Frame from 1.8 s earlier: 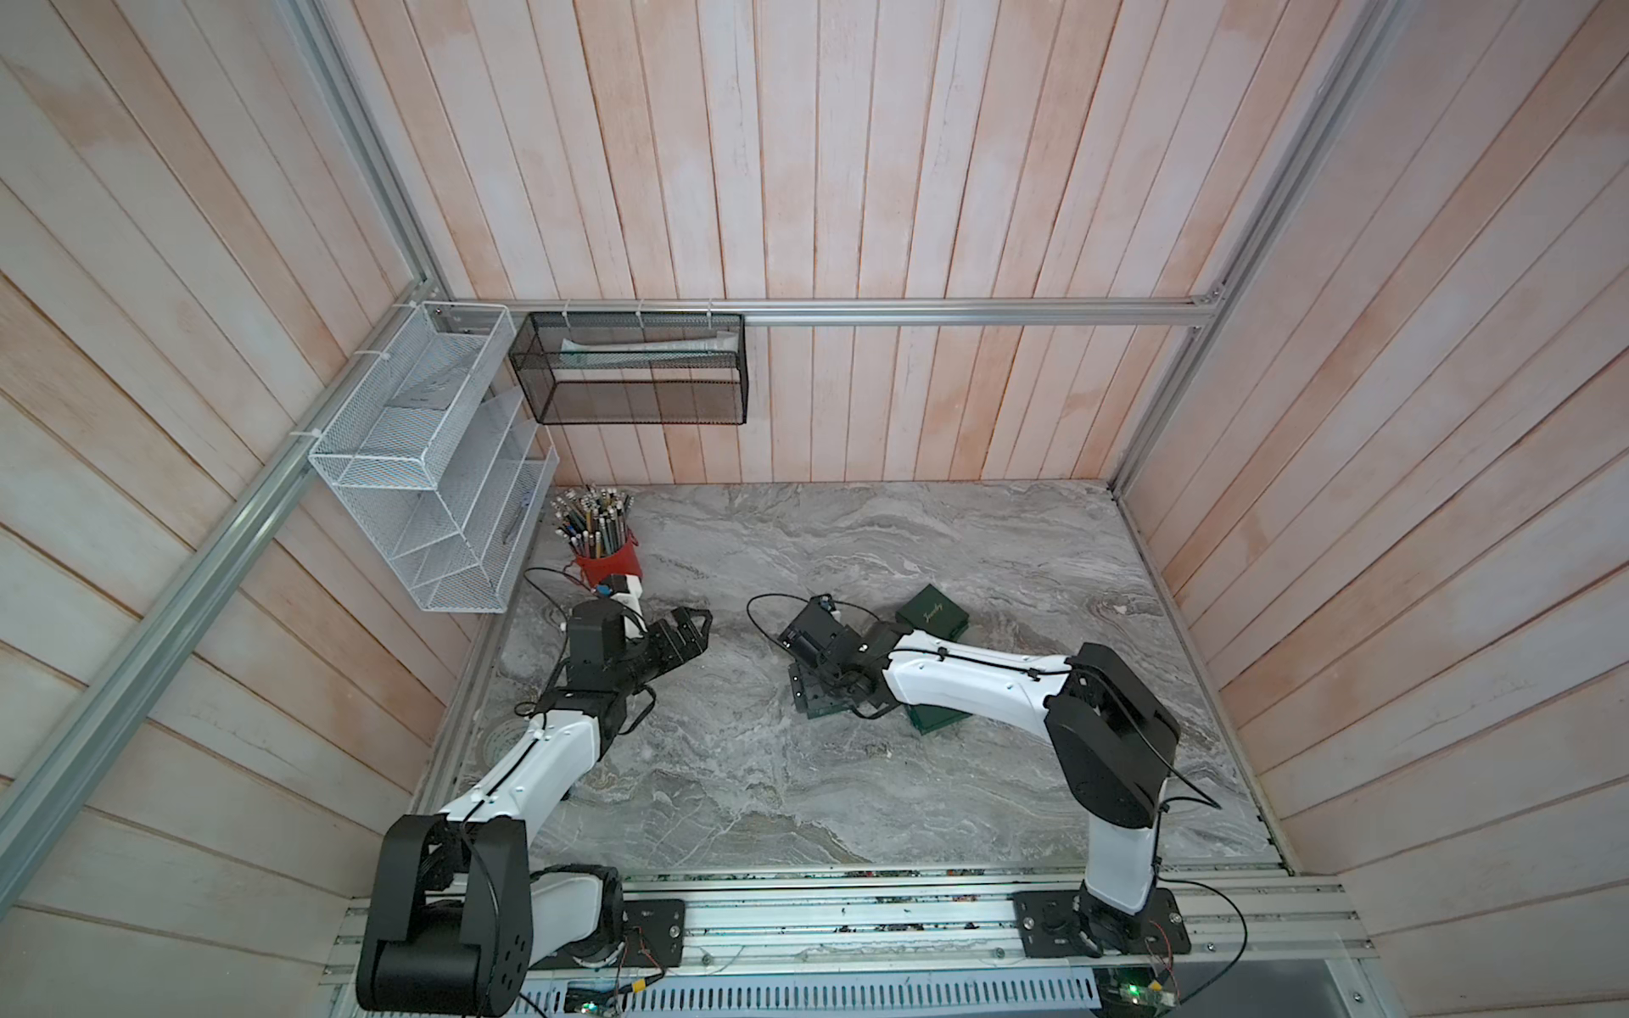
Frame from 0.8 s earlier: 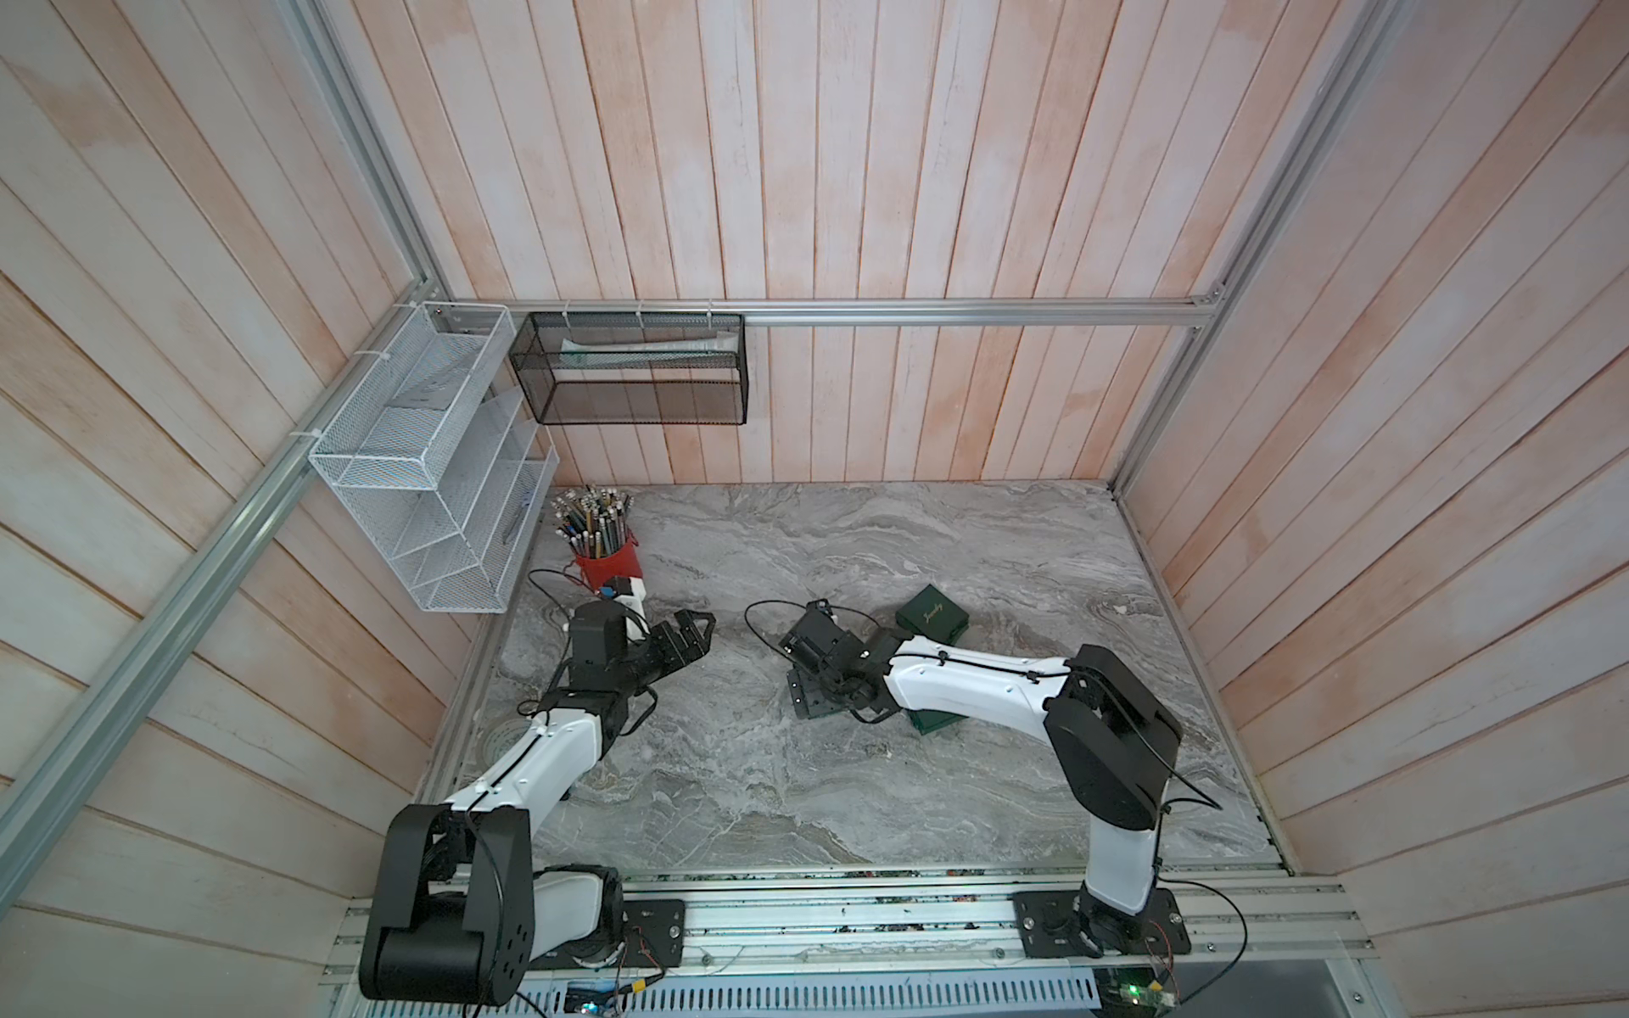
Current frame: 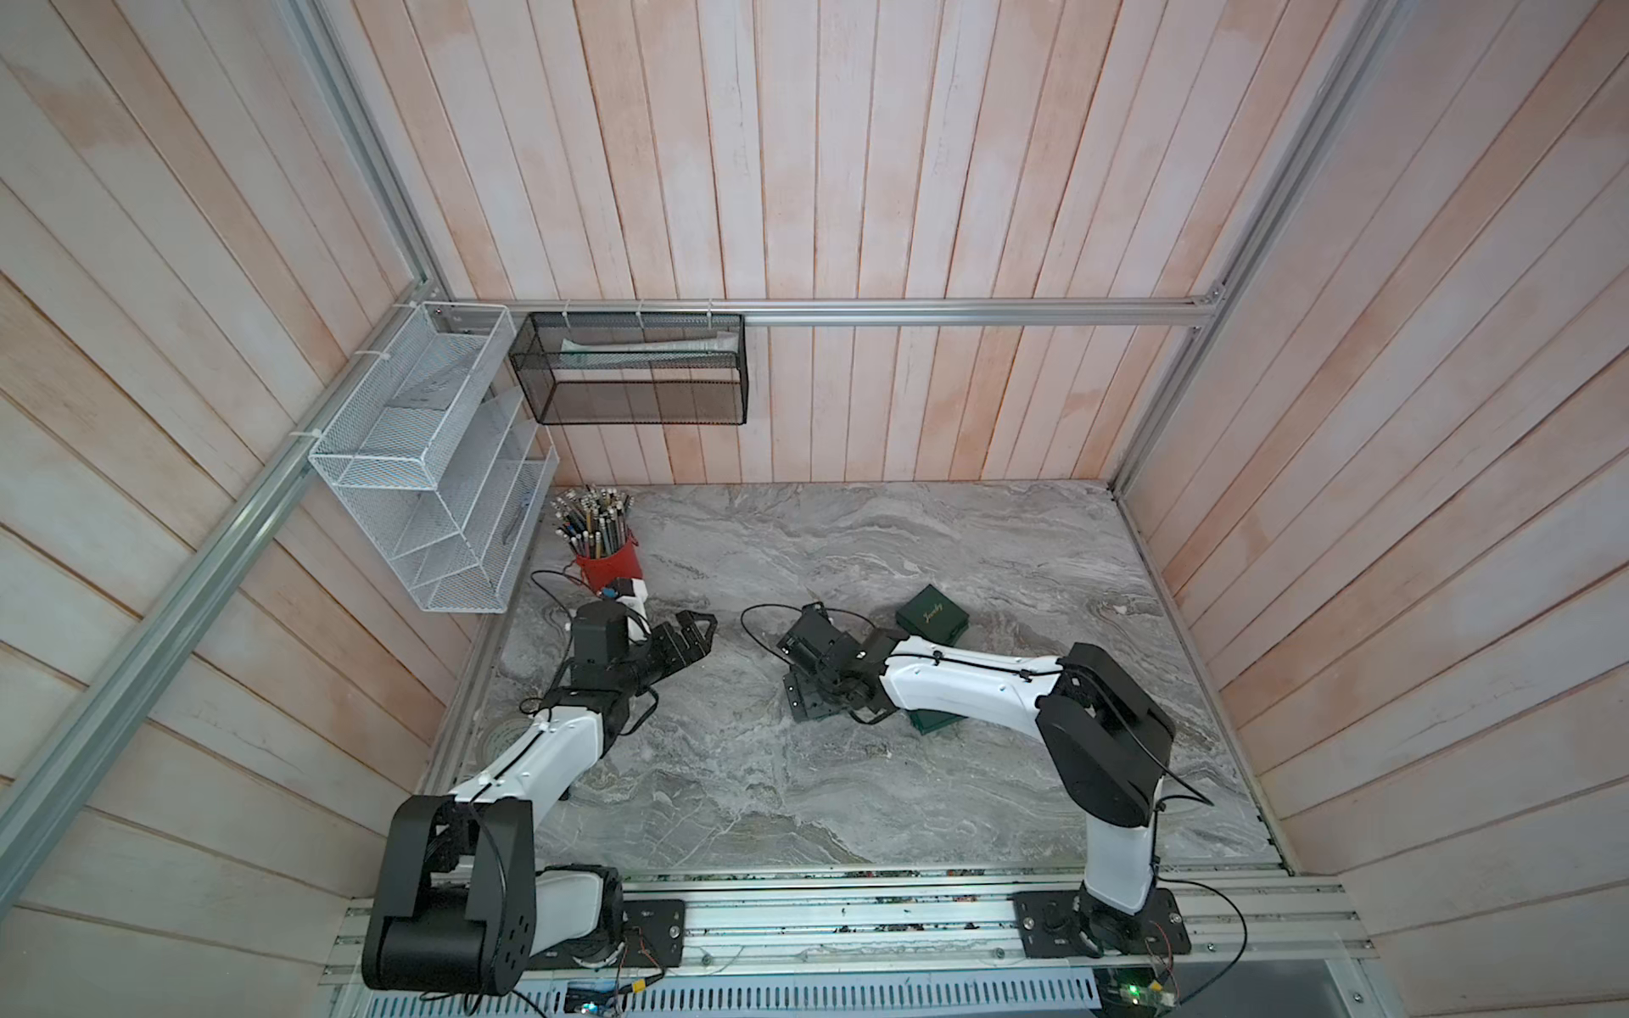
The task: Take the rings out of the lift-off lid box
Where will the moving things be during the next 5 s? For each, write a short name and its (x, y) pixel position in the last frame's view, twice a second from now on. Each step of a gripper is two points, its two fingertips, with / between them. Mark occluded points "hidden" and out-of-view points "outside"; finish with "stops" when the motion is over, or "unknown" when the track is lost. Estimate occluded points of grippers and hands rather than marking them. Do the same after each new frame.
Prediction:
robot's left gripper: (672, 643)/(714, 620) (673, 644)/(715, 621) (674, 646)/(716, 623) (675, 646)/(717, 622) (677, 647)/(719, 624) (726, 656)/(768, 637) (771, 676)/(806, 656) (792, 693)/(821, 672) (798, 697)/(823, 679) (804, 697)/(825, 681) (811, 690)/(828, 677)
robot's right gripper: (797, 696)/(849, 680) (800, 693)/(852, 677) (804, 690)/(857, 672) (804, 689)/(857, 669) (804, 687)/(856, 669) (834, 649)/(887, 646) (846, 667)/(888, 671) (845, 673)/(881, 678) stops

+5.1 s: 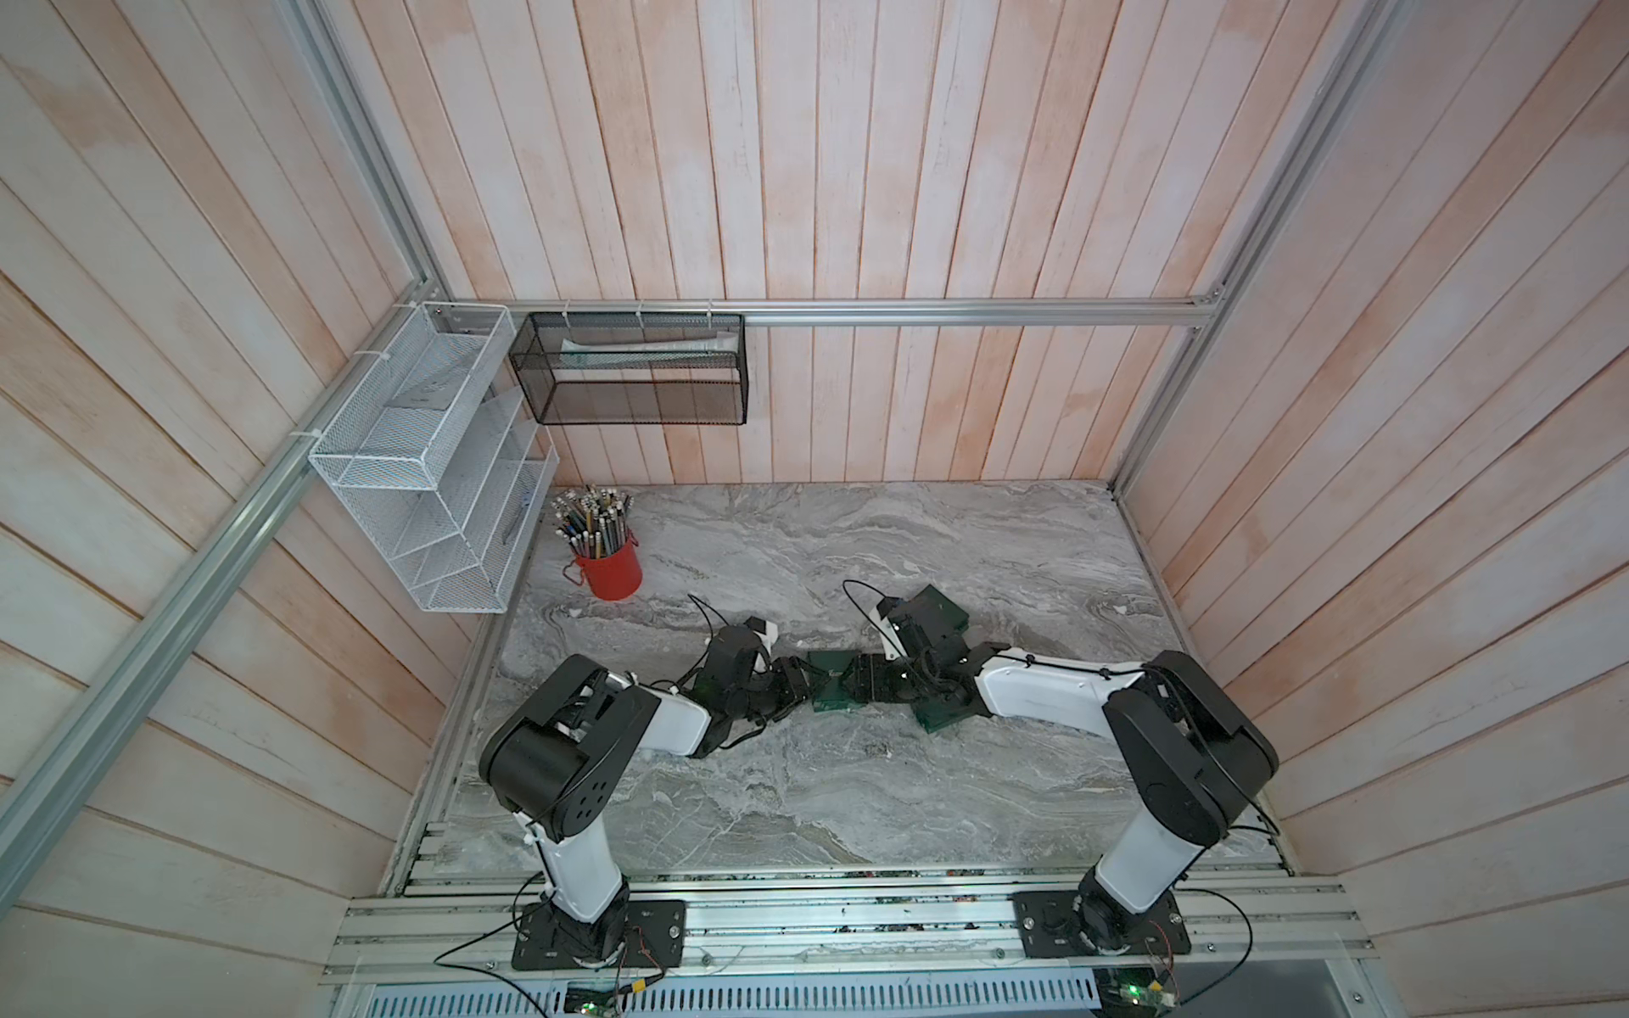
green lift-off lid: (932, 616) (932, 616) (932, 616) (932, 616) (932, 616) (932, 616) (932, 618) (934, 621) (935, 622) (920, 616) (889, 624)
box base with black insert: (932, 621) (932, 621) (932, 621) (932, 621) (932, 621) (932, 621) (932, 621) (934, 624) (935, 625) (920, 621) (889, 630)
robot's left gripper: (811, 690)/(828, 678) (813, 689)/(828, 678) (738, 668)/(765, 649) (728, 667)/(771, 645) (744, 659)/(786, 640) (745, 661)/(787, 642) (746, 662)/(788, 643) (747, 662)/(789, 643) (748, 664)/(790, 645) (748, 658)/(790, 639) (776, 667)/(820, 655)
robot's right gripper: (840, 683)/(876, 684) (835, 681)/(871, 681) (804, 654)/(839, 654) (897, 587)/(949, 582) (915, 603)/(965, 585) (909, 608)/(958, 589) (903, 615)/(951, 596) (906, 622)/(955, 604) (903, 630)/(950, 611) (897, 610)/(940, 599) (858, 646)/(896, 636)

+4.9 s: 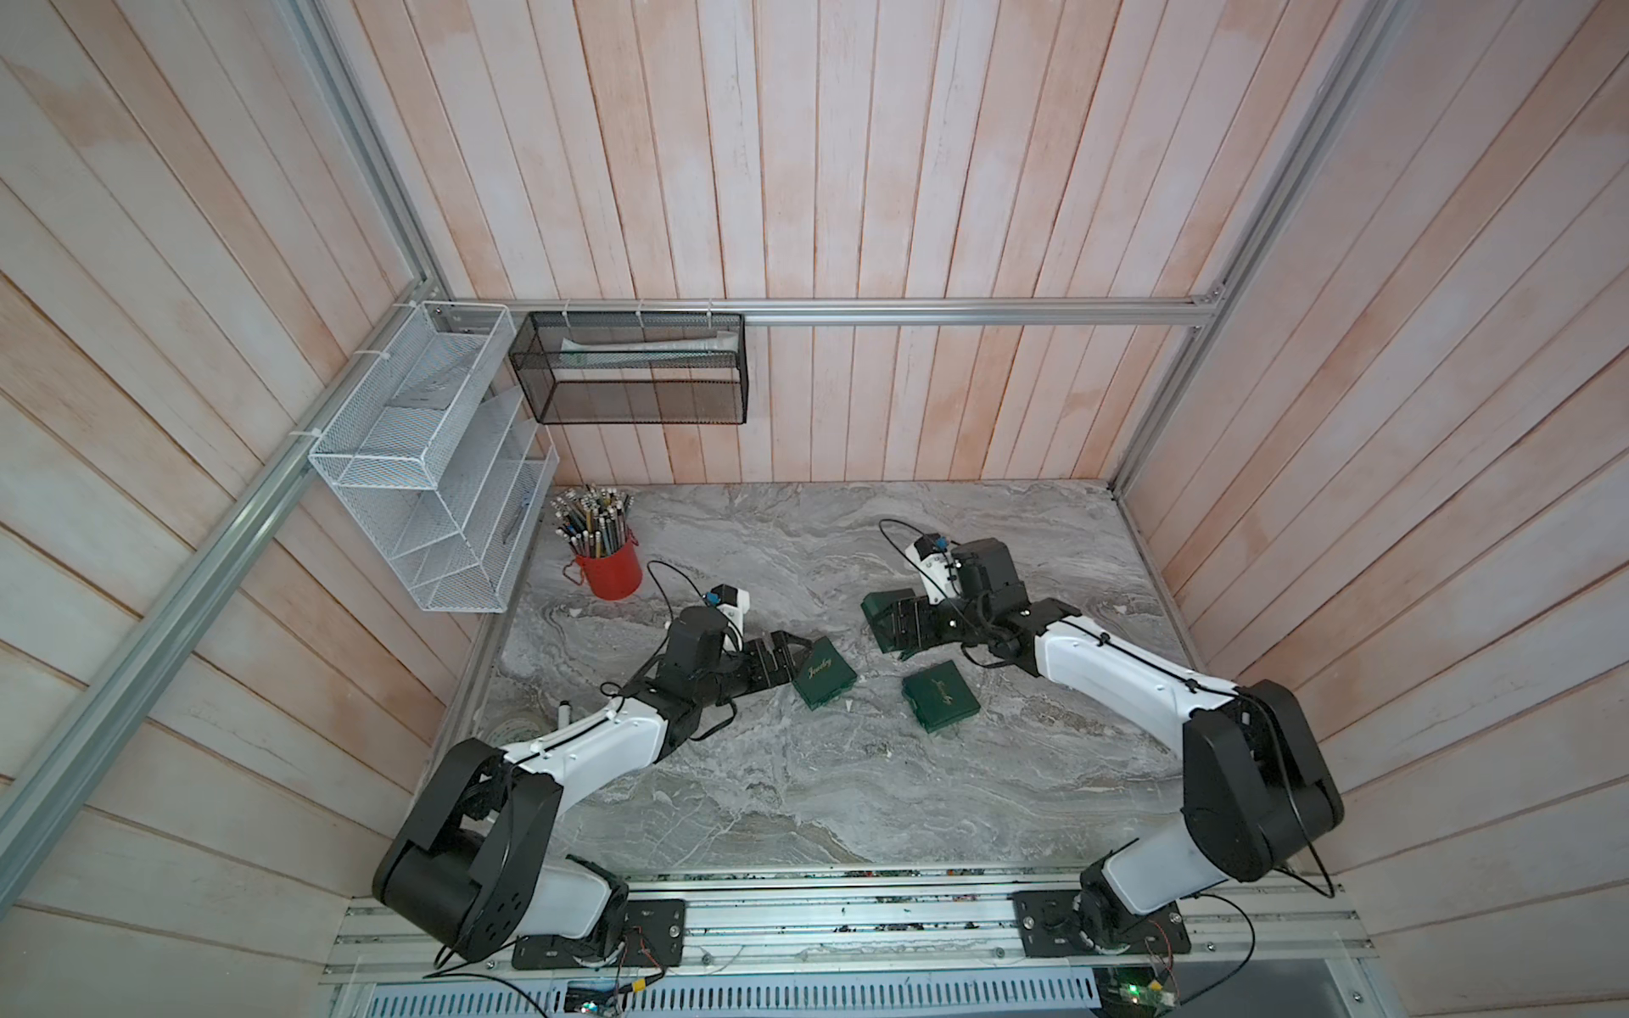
green lift-off lid: (893, 618) (871, 648) (848, 678) (830, 702) (830, 697) (830, 692) (833, 687) (837, 688) (850, 705) (868, 706) (886, 707)
box base with black insert: (893, 624) (871, 654) (848, 684) (830, 707) (830, 702) (830, 697) (830, 694) (830, 696) (830, 713) (826, 722) (821, 731)
robot's left gripper: (768, 661)/(811, 647) (784, 701)/(825, 692) (768, 724)/(810, 713) (757, 720)/(798, 707) (759, 721)/(799, 707) (767, 715)/(804, 700) (774, 713)/(809, 698) (774, 713)/(810, 698) (764, 726)/(800, 709) (762, 743)/(794, 724) (751, 745)/(787, 726)
robot's right gripper: (873, 623)/(912, 615) (839, 695)/(874, 689) (811, 700)/(845, 694) (802, 704)/(836, 698) (799, 701)/(832, 695) (803, 693)/(837, 688) (810, 689)/(844, 684) (819, 683)/(853, 681) (820, 704)/(853, 702) (822, 723)/(856, 720) (861, 692)/(899, 697)

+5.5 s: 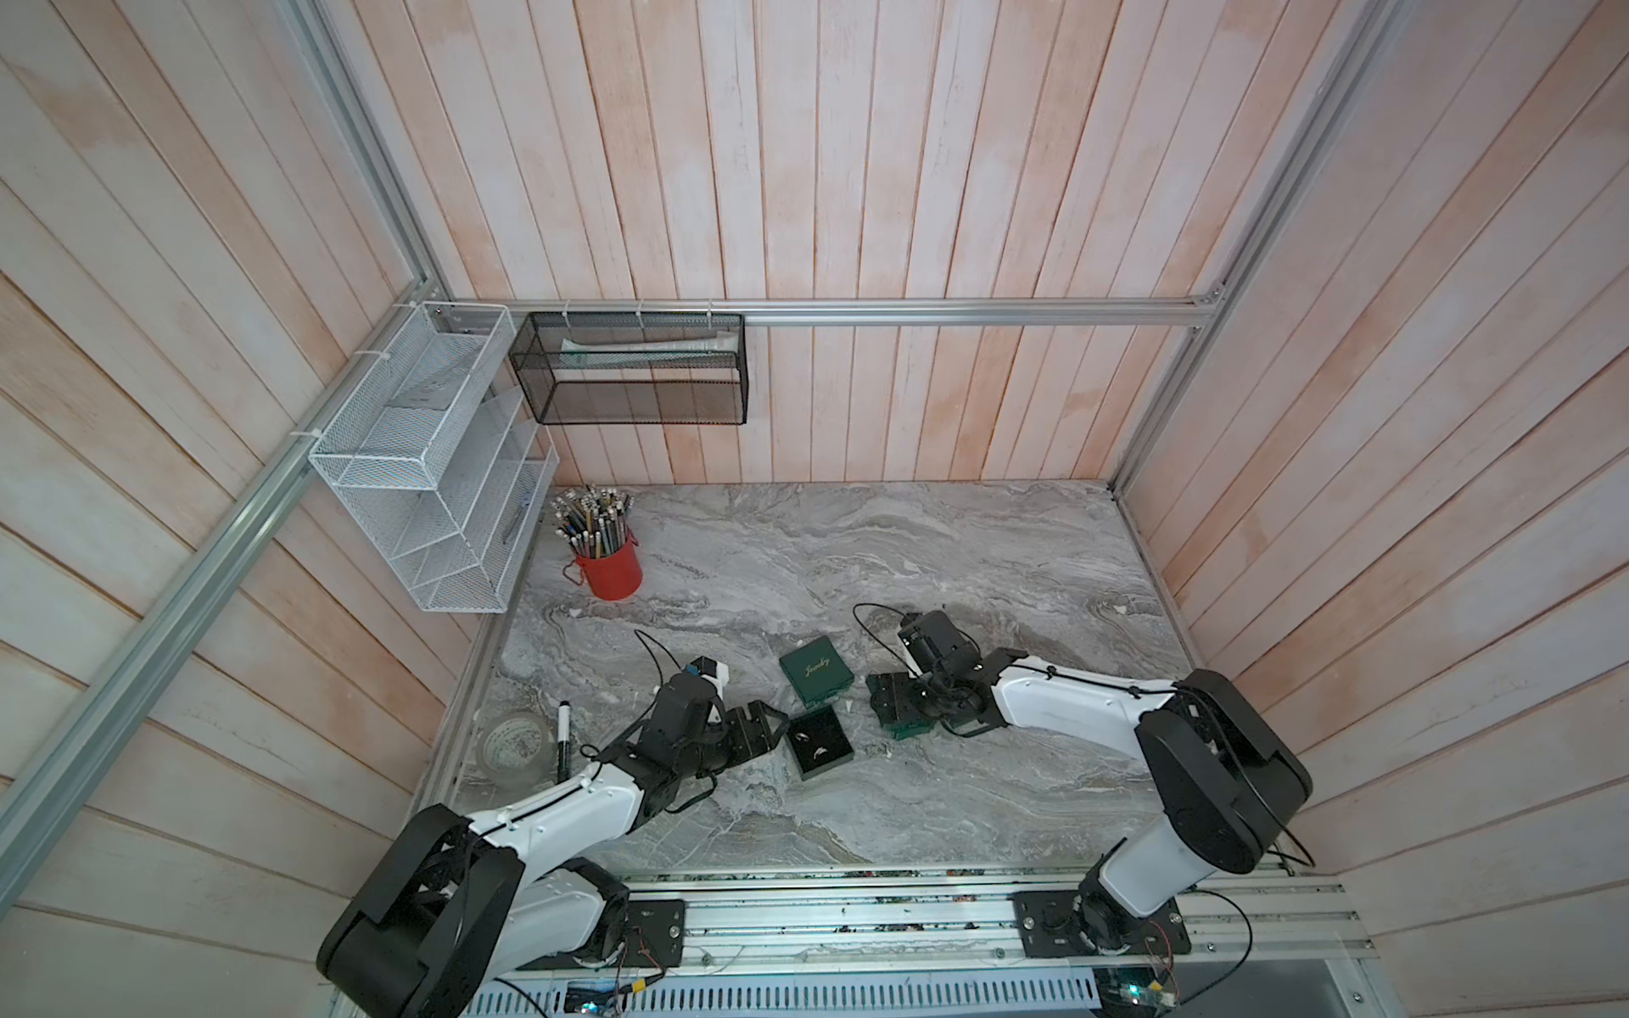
robot's right gripper: (875, 703)/(921, 700) (878, 717)/(931, 705) (873, 714)/(900, 703) (798, 719)/(815, 704) (794, 731)/(807, 718) (795, 738)/(803, 729) (799, 747)/(804, 742) (802, 739)/(804, 738) (800, 722)/(802, 721) (847, 676)/(848, 675) (895, 669)/(897, 669)

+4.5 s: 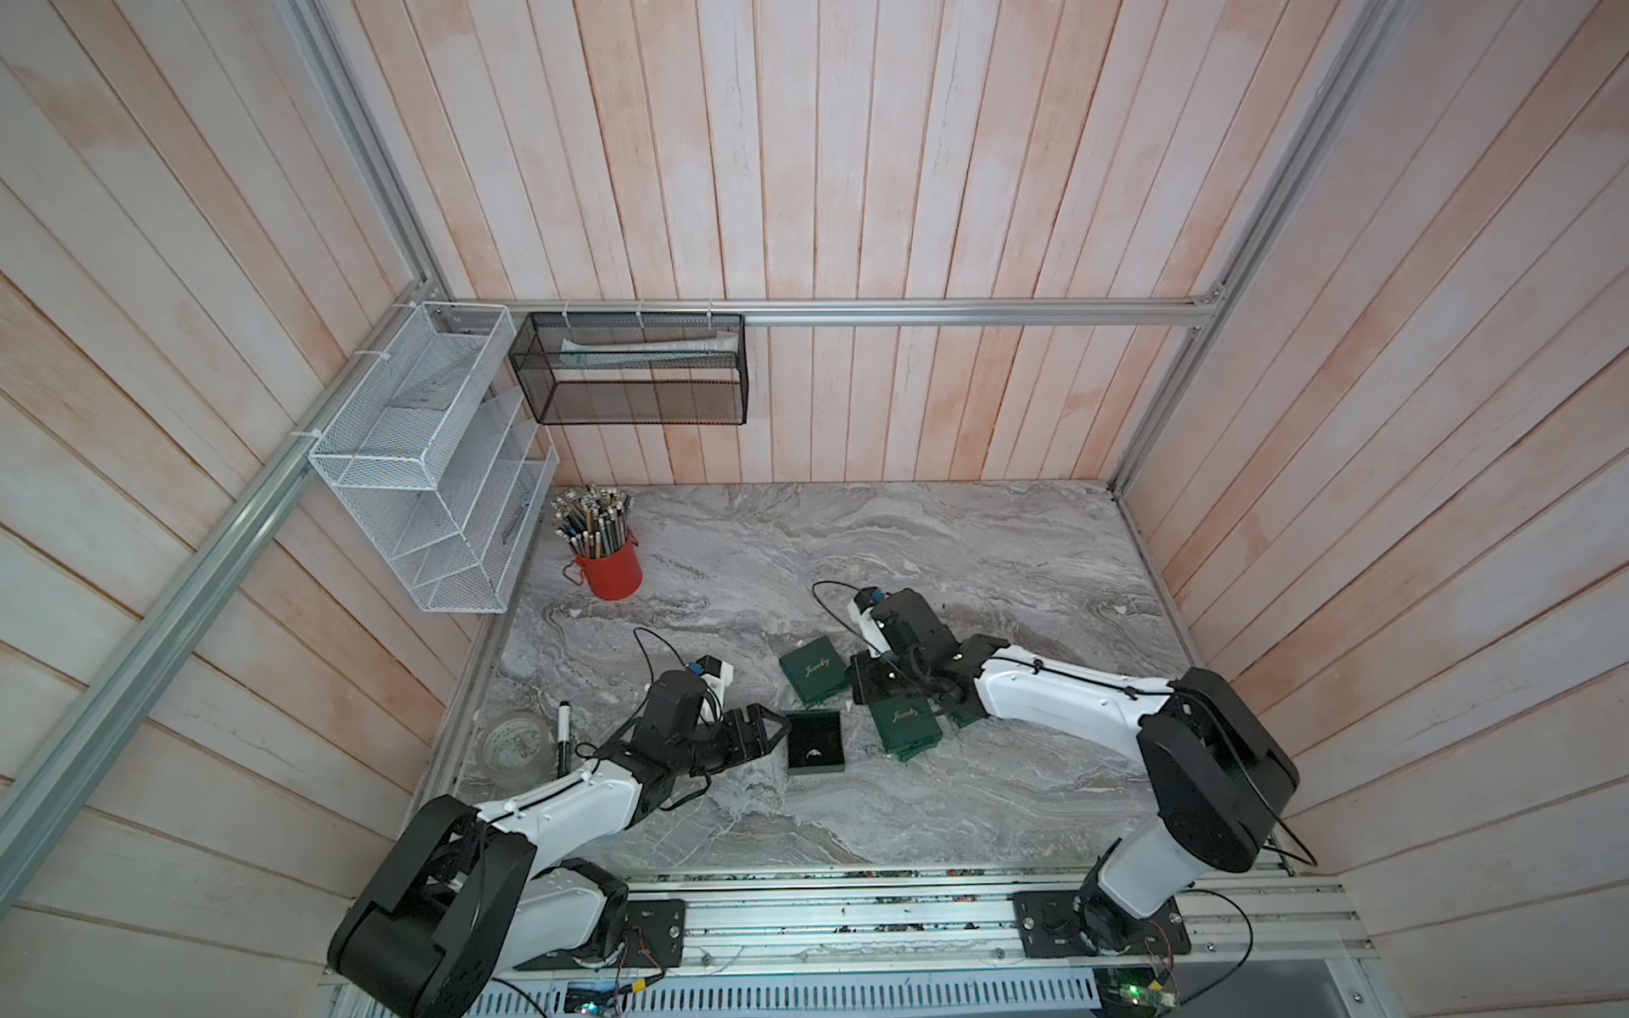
robot's right gripper: (847, 676)/(849, 675) (895, 669)/(897, 669) (885, 666)/(909, 662) (832, 724)/(848, 709) (812, 760)/(823, 744) (807, 757)/(814, 746) (811, 760)/(817, 750) (808, 758)/(817, 744) (807, 748)/(810, 744) (805, 728)/(808, 726) (808, 717)/(812, 715)

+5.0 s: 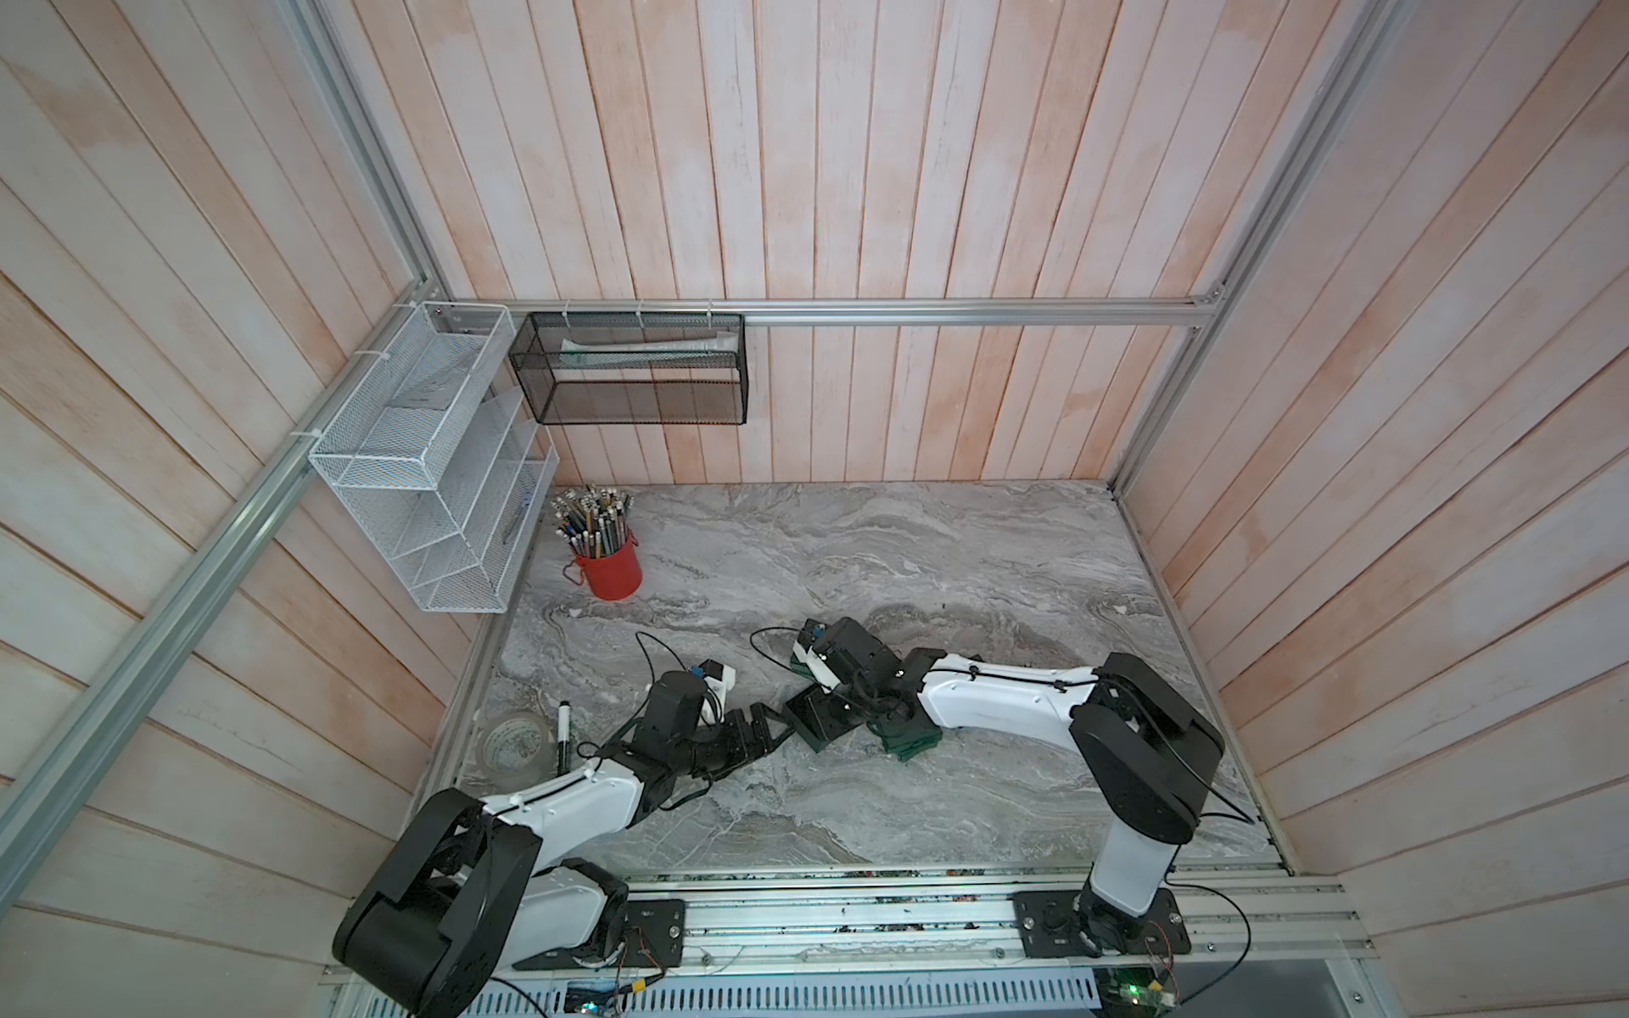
robot's left gripper: (758, 746)/(794, 726) (771, 723)/(802, 705) (778, 717)/(803, 702) (781, 710)/(805, 695) (783, 703)/(806, 690) (782, 705)/(803, 693) (770, 708)/(796, 694) (750, 684)/(785, 672) stops
robot's right gripper: (808, 717)/(812, 715) (800, 706)/(803, 704) (802, 699)/(806, 698) (812, 697)/(815, 696) (806, 698)/(810, 697) (805, 679)/(808, 678) (852, 643)/(855, 643) (916, 650)/(920, 651) (907, 648)/(944, 652) (869, 696)/(917, 692) (874, 707)/(927, 701)

